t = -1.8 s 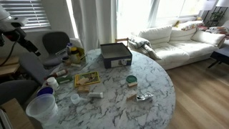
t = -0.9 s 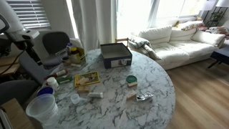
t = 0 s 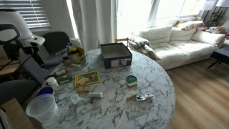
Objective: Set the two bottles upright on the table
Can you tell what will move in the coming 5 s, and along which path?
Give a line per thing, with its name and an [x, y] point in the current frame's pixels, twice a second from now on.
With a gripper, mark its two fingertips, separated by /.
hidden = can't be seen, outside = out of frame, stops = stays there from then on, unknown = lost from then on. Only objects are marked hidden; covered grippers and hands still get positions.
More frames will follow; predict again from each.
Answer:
gripper: [44, 67]/[39, 61] [41, 72]/[34, 67] [42, 74]/[35, 70] [43, 75]/[36, 71] [44, 80]/[37, 75] [48, 82]/[42, 78] [49, 82]/[46, 80] [52, 82]/[48, 79] [51, 81]/[49, 80] [47, 79]/[45, 78] [50, 73]/[47, 73]

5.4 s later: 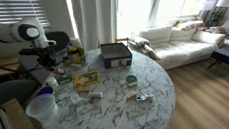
gripper: [52, 70]/[49, 70] [54, 67]/[50, 67] [56, 65]/[52, 65] [56, 65]/[52, 66] [56, 64]/[52, 65] [55, 65]/[51, 65] [57, 62]/[49, 64] [55, 56]/[45, 57] [46, 61]/[40, 60] [44, 63]/[40, 61] [46, 73]/[44, 69]

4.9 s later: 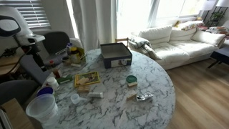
white pill bottle: [53, 84] [53, 84] [53, 84] [54, 84] [56, 85] [59, 85] [67, 83] [79, 81] [91, 83] [95, 84] [96, 84]
gripper: [46, 70]/[43, 67] [51, 76]/[49, 71] [55, 81]/[52, 75] [55, 85]/[52, 79] [56, 84]/[54, 80] [60, 84]/[59, 80] [63, 82]/[62, 78] [80, 77]/[79, 73] [92, 81]/[92, 77] [96, 84]/[97, 79] [87, 79]/[86, 71]

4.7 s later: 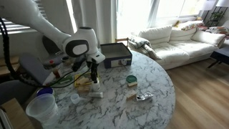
green bottle with red cap: [61, 80] [61, 80] [61, 80] [61, 80] [61, 80] [61, 80] [62, 81] [68, 82] [73, 82] [76, 81] [76, 81]
yellow book: [87, 79] [87, 79] [87, 79] [87, 79] [87, 79] [87, 79] [87, 79] [91, 79] stops
wooden block: [82, 81] [82, 81] [82, 81] [82, 81] [82, 81] [82, 81] [83, 81] [86, 81] [89, 80] stops
gripper: [96, 83]/[96, 76] [79, 79]/[79, 71] [66, 80]/[65, 71] [66, 80]/[66, 71] [68, 81]/[67, 72] [68, 82]/[67, 74] [68, 82]/[68, 77] [74, 85]/[74, 80] [82, 84]/[82, 79] [84, 83]/[85, 75] [79, 82]/[81, 74]

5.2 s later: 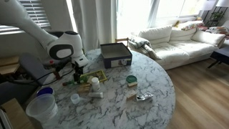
green bottle with red cap: [76, 81] [76, 81] [76, 81] [77, 81] [77, 81] [77, 81] [76, 80] [75, 78] [75, 75] [72, 74] [68, 74]
gripper: [79, 83]/[82, 75] [78, 82]/[80, 74] [73, 82]/[75, 73] [72, 83]/[72, 74] [70, 84]/[70, 78] [69, 87]/[68, 79] [66, 85]/[66, 82] [65, 81]/[65, 78] [63, 76]/[64, 73] [61, 76]/[62, 73] [57, 73]/[59, 69]

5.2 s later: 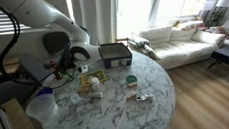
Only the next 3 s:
gripper: [57, 71]/[58, 68] [58, 70]/[60, 67] [61, 68]/[63, 65] [66, 67]/[68, 64] [67, 70]/[71, 64] [71, 66]/[74, 58] [67, 57]/[65, 49]

